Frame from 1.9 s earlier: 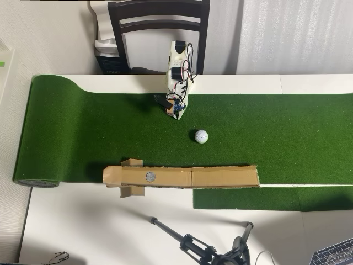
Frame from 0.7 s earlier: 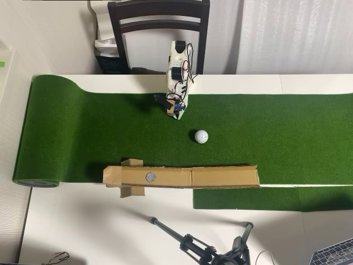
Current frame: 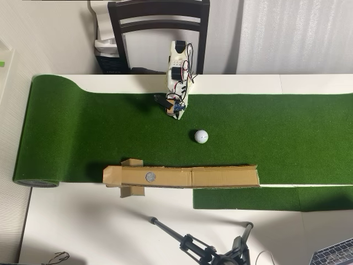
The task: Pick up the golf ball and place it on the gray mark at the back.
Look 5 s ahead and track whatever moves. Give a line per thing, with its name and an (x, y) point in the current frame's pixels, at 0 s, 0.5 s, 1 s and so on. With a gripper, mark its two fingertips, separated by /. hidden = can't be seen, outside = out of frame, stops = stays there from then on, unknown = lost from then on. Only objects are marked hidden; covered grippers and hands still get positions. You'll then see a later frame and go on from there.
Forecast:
gripper: (176, 122)/(176, 122) (176, 122)/(176, 122) (176, 122)/(176, 122) (176, 122)/(176, 122) (176, 122)/(176, 122) (176, 122)/(176, 122) (176, 122)/(176, 122) (176, 122)/(176, 121) (177, 120)/(178, 118) (177, 120)/(179, 115) (196, 130)/(194, 119)

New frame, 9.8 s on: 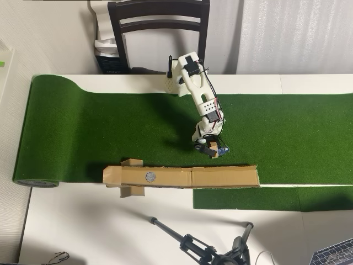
white golf ball: (201, 140) (202, 142) (203, 143) (196, 148) (179, 157) (167, 166) (155, 176) (154, 177) (153, 177) (159, 177) (199, 179)
gripper: (209, 144)/(207, 131) (209, 144)/(207, 132) (212, 149)/(210, 136) (206, 156)/(207, 143) (187, 167)/(189, 155) (168, 175)/(171, 165) (160, 186)/(162, 176) (160, 187)/(161, 176) (158, 186)/(159, 176) stops

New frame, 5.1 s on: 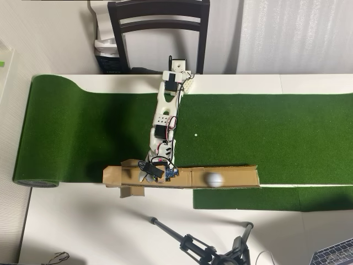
white golf ball: (215, 179) (297, 178) hidden hidden hidden hidden hidden hidden hidden hidden hidden
gripper: (158, 186)/(158, 173) (158, 186)/(158, 173) (165, 169)/(165, 154) (166, 137)/(166, 125) (168, 108)/(170, 100) (172, 106)/(174, 100) (176, 114)/(178, 107) (183, 118)/(184, 109) (186, 118)/(187, 109) (183, 124)/(188, 116) (183, 126)/(187, 117)

